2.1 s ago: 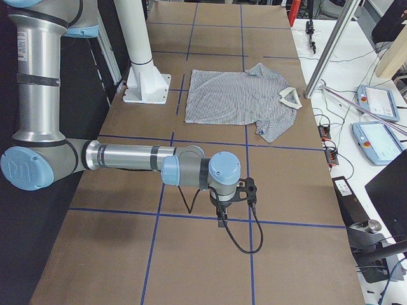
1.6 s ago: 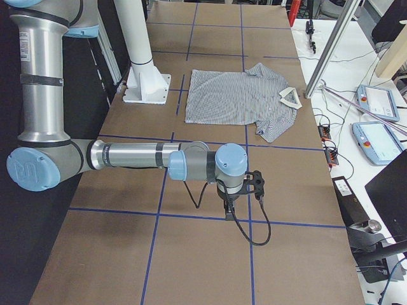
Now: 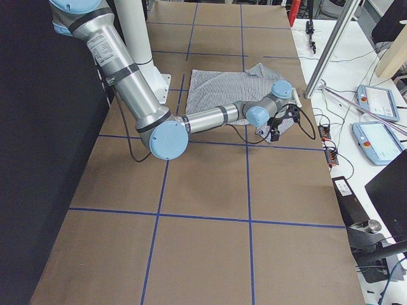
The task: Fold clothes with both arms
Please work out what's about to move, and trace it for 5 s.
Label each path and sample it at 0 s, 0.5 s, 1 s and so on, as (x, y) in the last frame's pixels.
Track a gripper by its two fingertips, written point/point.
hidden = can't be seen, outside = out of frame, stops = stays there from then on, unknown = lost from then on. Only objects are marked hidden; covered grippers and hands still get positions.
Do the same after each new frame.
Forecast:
robot's left gripper: outside/(249, 2) outside/(251, 2) outside/(251, 2) outside/(252, 1) outside/(253, 1) outside/(253, 1) outside/(253, 1) outside/(253, 1) outside/(254, 2) (262, 14)/(261, 18) (259, 39)/(260, 45)
robot's right gripper: (269, 126)/(272, 141) (268, 130)/(272, 144) (266, 133)/(270, 145) (267, 134)/(270, 145) (268, 140)/(268, 141) (270, 132)/(270, 132) (270, 111)/(270, 112) (274, 100)/(274, 100) (274, 96)/(277, 103) (268, 92)/(271, 104) (261, 98)/(265, 109)

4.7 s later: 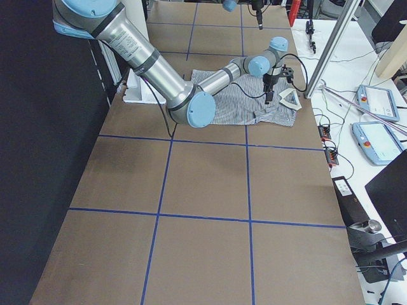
robot's left gripper: (261, 25)/(261, 30) (260, 46)/(262, 52) (260, 56)/(262, 63) (259, 61)/(261, 68) (260, 62)/(261, 68) (261, 66)/(261, 66) (264, 65)/(264, 65) (266, 78)/(266, 79) (265, 84)/(266, 84) (267, 85)/(267, 85) (266, 81)/(268, 86)
robot's right gripper: (264, 93)/(266, 104) (260, 101)/(264, 113) (258, 102)/(262, 116) (260, 104)/(263, 117) (260, 103)/(263, 117) (259, 104)/(263, 117) (259, 105)/(262, 119) (258, 108)/(262, 121) stops

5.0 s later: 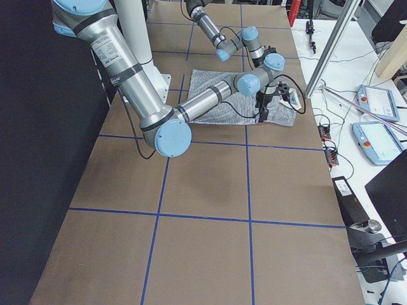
robot's left gripper: (266, 81)/(268, 86) (252, 70)/(253, 75) (238, 52)/(238, 57) (236, 49)/(235, 53) (236, 49)/(235, 53) (236, 50)/(235, 54) (236, 50)/(235, 54) (235, 50)/(235, 54) (218, 59)/(220, 64) (197, 66)/(201, 73) (193, 68)/(197, 75)
robot's right gripper: (257, 108)/(260, 122) (242, 110)/(243, 124) (213, 109)/(210, 122) (196, 112)/(193, 123) (192, 115)/(190, 126) (190, 115)/(188, 125) (188, 118)/(186, 123) (187, 119)/(187, 119) (189, 112)/(189, 112) (191, 109)/(191, 110) (193, 109)/(193, 109)

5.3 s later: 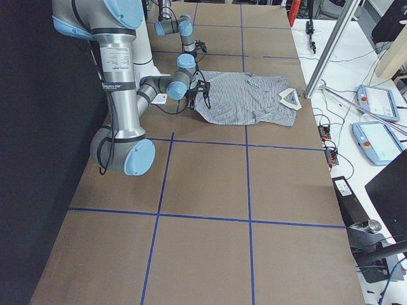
striped polo shirt: (244, 98) (243, 98) (243, 98) (241, 97) (230, 94) (222, 93) (222, 92) (228, 91) (234, 90) (236, 91) (238, 92)
robot's left gripper: (193, 68)/(197, 75) (193, 70)/(196, 75) (195, 72)/(195, 72) (195, 65)/(195, 65) (181, 57)/(181, 57) (166, 52)/(166, 52) (179, 48)/(179, 48) (203, 50)/(203, 50) (226, 51)/(226, 51) (242, 57)/(242, 57) (245, 60)/(245, 60)
robot's right gripper: (193, 109)/(193, 109) (193, 109)/(193, 109) (193, 109)/(193, 109) (192, 108)/(192, 109) (182, 102)/(182, 102) (168, 93)/(167, 93) (189, 91)/(189, 92) (221, 93)/(221, 94) (244, 97)/(244, 98) (256, 104)/(256, 104) (260, 108)/(260, 108)

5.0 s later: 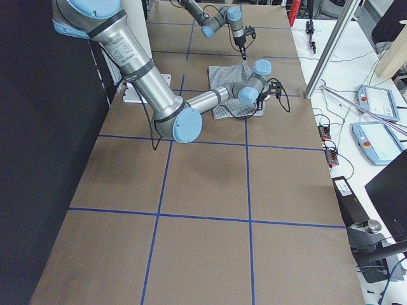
striped polo shirt: (238, 91) (238, 92) (238, 92) (238, 92) (238, 92) (238, 92) (238, 92) (238, 92) (235, 94) (227, 98) (218, 103)
robot's left gripper: (245, 60)/(245, 60) (247, 61)/(247, 61) (247, 61)/(247, 62) (247, 58)/(248, 63) (247, 54)/(249, 61) (247, 51)/(249, 58) stops
robot's right gripper: (260, 108)/(260, 108) (261, 107)/(261, 107) (262, 105)/(262, 106) (262, 101)/(262, 110) (248, 100)/(246, 112) (226, 105)/(224, 116) (221, 107)/(219, 119) (220, 110)/(218, 120) (219, 115)/(219, 117) (218, 114)/(218, 115) (201, 118)/(201, 118)

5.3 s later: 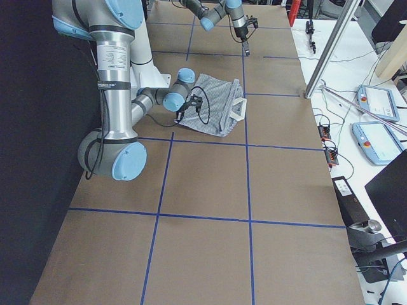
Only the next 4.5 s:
striped polo shirt: (214, 105) (208, 108) (202, 111) (197, 113) (196, 114) (196, 114) (197, 113) (199, 110) (214, 100) (224, 95)
robot's left gripper: (247, 50)/(248, 56) (245, 50)/(247, 56) (224, 63)/(228, 68) (197, 76)/(202, 82) (192, 78)/(197, 84) (193, 79)/(196, 84) (194, 79)/(194, 79) (204, 75)/(204, 75) (232, 70)/(232, 71) (256, 71)/(256, 71)
robot's right gripper: (179, 121)/(179, 121) (155, 118)/(154, 120) (178, 98)/(173, 108) (200, 84)/(195, 98) (204, 80)/(199, 95) (204, 80)/(199, 95) (204, 81)/(199, 95) (203, 82)/(199, 96) stops

